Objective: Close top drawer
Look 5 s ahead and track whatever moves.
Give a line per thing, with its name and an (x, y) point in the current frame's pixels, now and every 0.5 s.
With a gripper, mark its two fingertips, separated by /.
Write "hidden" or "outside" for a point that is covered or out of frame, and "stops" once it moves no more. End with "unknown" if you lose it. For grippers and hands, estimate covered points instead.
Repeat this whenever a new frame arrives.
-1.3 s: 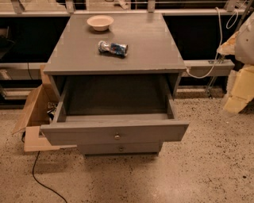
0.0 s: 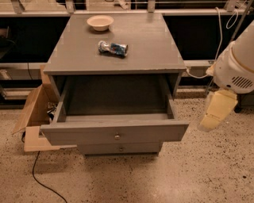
grey top drawer: (115, 110) (115, 110) (115, 110) (115, 110) (115, 110) (116, 109) (116, 106) (116, 104) (116, 103) (116, 101) (116, 98)
yellow robot gripper: (204, 130)/(200, 121) (191, 147)/(188, 138) (176, 164)/(173, 156) (163, 162)/(161, 157) (157, 151)/(156, 147) (155, 139)/(154, 135) (152, 133)/(151, 129) (150, 130)/(150, 126) (148, 126)/(148, 122) (145, 121)/(145, 117) (143, 117)/(143, 113)

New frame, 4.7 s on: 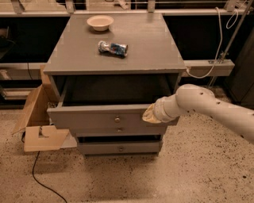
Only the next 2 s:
grey top drawer: (116, 100) (116, 97) (116, 95) (116, 93) (116, 91)
yellow robot gripper: (144, 120)/(144, 116) (143, 116)/(143, 111) (142, 111)/(142, 107) (141, 108)/(141, 104) (142, 106)/(142, 101)

